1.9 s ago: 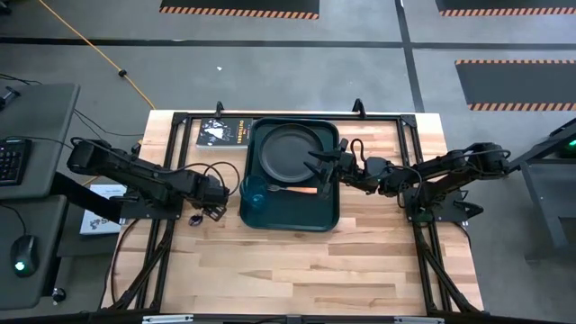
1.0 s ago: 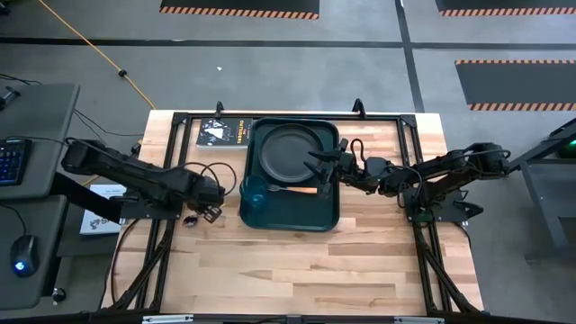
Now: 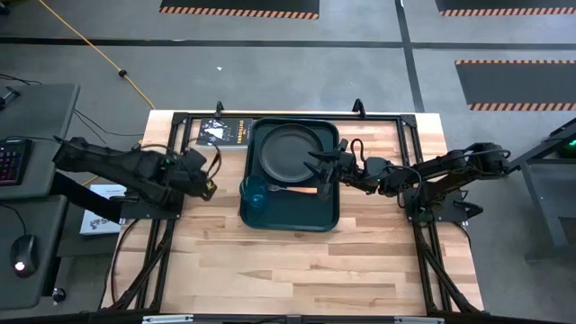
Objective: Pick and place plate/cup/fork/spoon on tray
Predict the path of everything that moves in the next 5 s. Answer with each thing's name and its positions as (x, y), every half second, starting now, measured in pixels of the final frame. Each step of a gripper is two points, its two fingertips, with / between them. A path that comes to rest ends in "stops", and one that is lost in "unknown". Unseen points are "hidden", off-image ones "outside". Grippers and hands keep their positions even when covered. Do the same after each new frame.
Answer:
robot's left gripper: (206, 174)/(206, 174) (232, 138)/(232, 138) (295, 153)/(295, 153) (321, 202)/(321, 202) (319, 210)/(319, 210) (307, 205)/(307, 205) (302, 205)/(302, 205) (302, 209)/(302, 209) (296, 204)/(296, 205) (291, 205)/(291, 205) (294, 208)/(294, 209)
robot's right gripper: (305, 163)/(308, 154) (305, 163)/(309, 154) (316, 166)/(319, 156) (331, 178)/(336, 168) (334, 184)/(338, 173) stops

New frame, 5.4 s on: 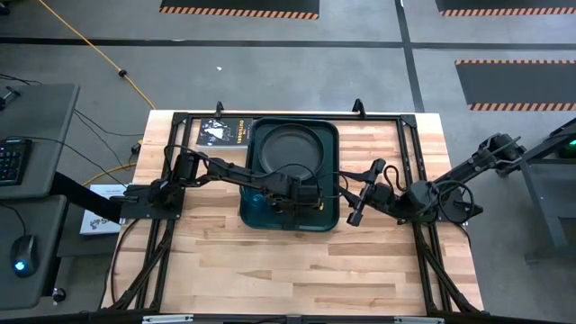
robot's left gripper: (294, 207)/(294, 209) (294, 206)/(294, 210) (293, 205)/(293, 212) (293, 203)/(293, 212) (293, 202)/(292, 213) (294, 199)/(293, 212) (297, 199)/(297, 212) (297, 196)/(296, 214) (298, 194)/(295, 213) (302, 169)/(301, 191) (286, 150)/(285, 175)

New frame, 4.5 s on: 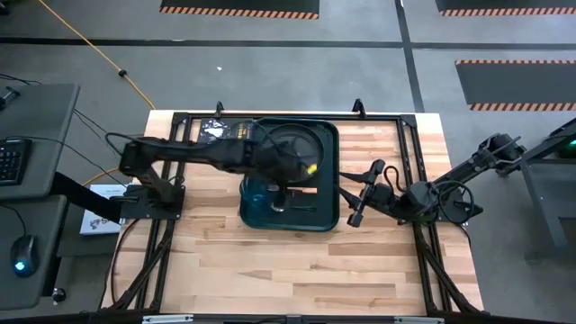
black-handled metal spoon: (293, 207) (293, 207) (293, 207) (293, 207) (293, 207) (293, 207) (293, 207) (293, 207) (295, 207) (301, 209) (305, 211)
translucent blue cup: (254, 192) (254, 192) (254, 192) (254, 192) (254, 192) (254, 192) (254, 192) (254, 192) (255, 192) (262, 195) (266, 197)
robot's left gripper: (302, 169)/(301, 191) (286, 150)/(285, 175) (227, 139)/(227, 164) (224, 156)/(222, 180) (226, 158)/(223, 180) (217, 153)/(214, 177) (220, 162)/(215, 186) (221, 163)/(216, 187) (221, 155)/(219, 178) stops
robot's right gripper: (334, 185)/(338, 174) (334, 185)/(338, 175) (334, 185)/(338, 175) (334, 185)/(338, 175) (334, 186)/(338, 175) (334, 186)/(338, 175) (330, 184)/(334, 174) (315, 185)/(317, 176) (324, 208)/(324, 208) (331, 213)/(331, 213) (338, 214)/(338, 214)

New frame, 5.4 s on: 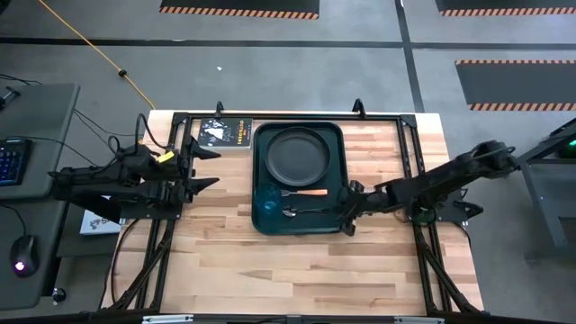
robot's left gripper: (222, 156)/(220, 179) (222, 157)/(220, 179) (217, 169)/(215, 180) (212, 180)/(212, 180) (213, 191)/(213, 191) (218, 192)/(218, 192) (220, 189)/(220, 189) (221, 187)/(221, 187) (221, 187)/(221, 187) (221, 187)/(221, 187) (225, 191)/(225, 191)
robot's right gripper: (335, 212)/(335, 212) (338, 190)/(338, 190) (340, 185)/(340, 185) (340, 184)/(340, 184) (340, 185)/(340, 185) (345, 181)/(345, 181) (349, 189)/(349, 189) (364, 178)/(364, 178) stops

